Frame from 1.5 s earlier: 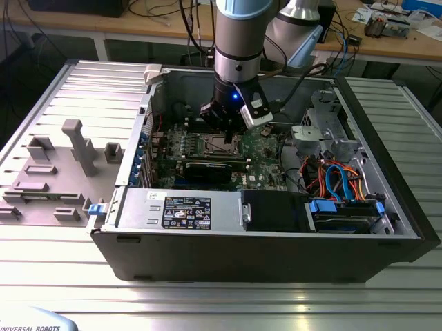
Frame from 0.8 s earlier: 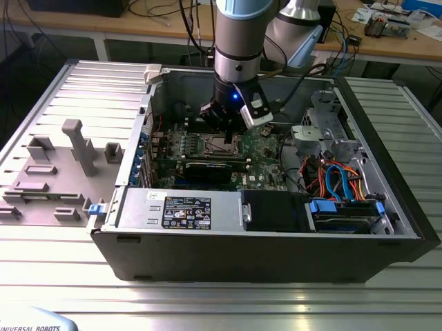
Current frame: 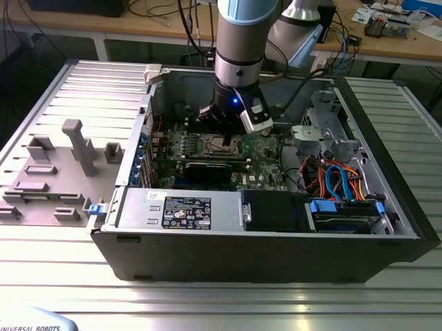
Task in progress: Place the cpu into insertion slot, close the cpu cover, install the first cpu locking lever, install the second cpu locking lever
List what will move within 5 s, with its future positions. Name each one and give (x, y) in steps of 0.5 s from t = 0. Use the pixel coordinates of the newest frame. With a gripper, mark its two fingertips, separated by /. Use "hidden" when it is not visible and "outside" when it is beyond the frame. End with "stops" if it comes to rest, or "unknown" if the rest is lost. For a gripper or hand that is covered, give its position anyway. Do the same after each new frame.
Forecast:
gripper: (227, 144)/(227, 144) (227, 145)/(227, 145) (227, 145)/(227, 145) (227, 146)/(227, 146) (226, 147)/(226, 147) (221, 148)/(220, 148) (215, 147)/(214, 147) (213, 148)/(213, 148) (212, 149)/(212, 149) (210, 151)/(210, 151) (208, 153)/(208, 153)

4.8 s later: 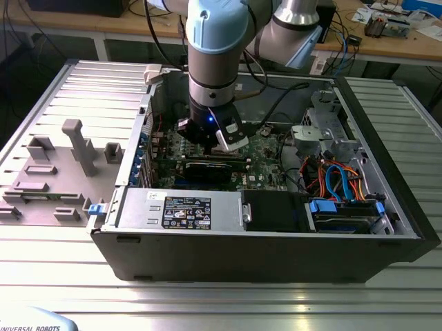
gripper: (209, 152)/(209, 152) (207, 153)/(207, 153) (206, 154)/(206, 154) (204, 154)/(204, 154) (203, 155)/(202, 155) (202, 155)/(202, 155) (202, 152)/(202, 152) (202, 147)/(202, 147) (202, 140)/(202, 140) (202, 133)/(202, 133) (203, 132)/(203, 132)

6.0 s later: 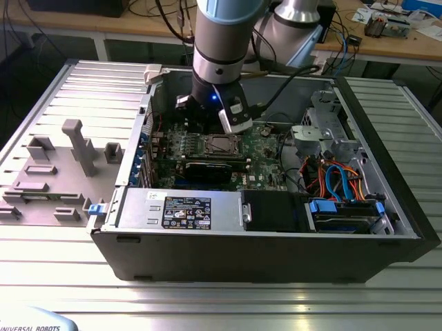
gripper: (207, 133)/(206, 133) (213, 135)/(213, 135) (215, 137)/(215, 137) (215, 140)/(215, 140) (215, 143)/(215, 143) (214, 147)/(213, 147) (210, 148)/(210, 148) stops

